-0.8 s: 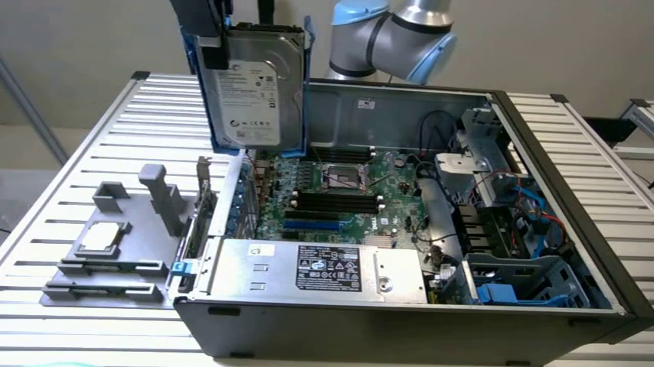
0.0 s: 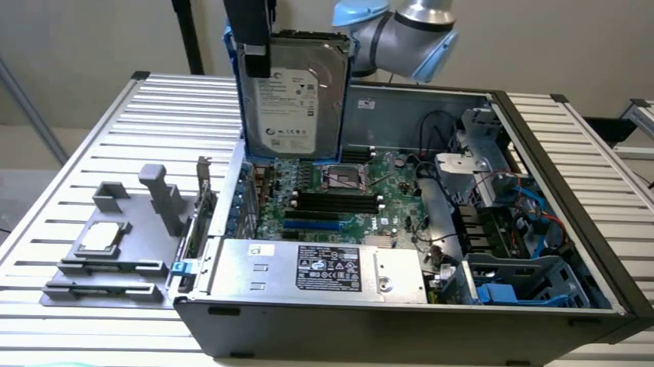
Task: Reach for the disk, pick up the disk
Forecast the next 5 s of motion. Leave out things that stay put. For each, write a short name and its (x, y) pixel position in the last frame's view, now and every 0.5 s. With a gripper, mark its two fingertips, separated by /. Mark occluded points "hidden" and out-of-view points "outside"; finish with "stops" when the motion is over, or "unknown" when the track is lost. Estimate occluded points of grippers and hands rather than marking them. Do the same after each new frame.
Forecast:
hard drive in blue caddy: (292, 98) (315, 101) (340, 105) (365, 110) (389, 115) (416, 120) (442, 126) (467, 132) (490, 140) (515, 150) (535, 161)
gripper: (266, 71)/(264, 85) (288, 75)/(288, 89) (312, 79)/(312, 94) (335, 84)/(337, 99) (360, 88)/(362, 104) (384, 93)/(388, 109) (410, 99)/(415, 115) (435, 105)/(442, 122) (458, 114)/(465, 131) (477, 124)/(486, 142) (498, 135)/(508, 154)

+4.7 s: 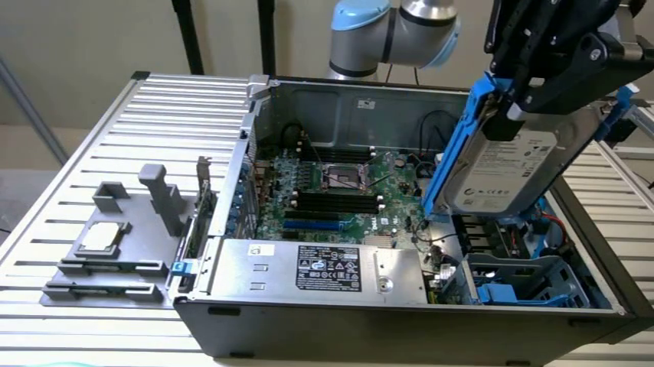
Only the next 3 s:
hard drive in blue caddy: (524, 154) (542, 165) (559, 177) (577, 188) (595, 194) (604, 195) (599, 192)
gripper: (486, 128)/(495, 147) (507, 139)/(518, 159) (530, 150)/(542, 171) (555, 162)/(568, 184) (580, 169)/(595, 193) (586, 170)/(601, 193) (582, 166)/(597, 188)

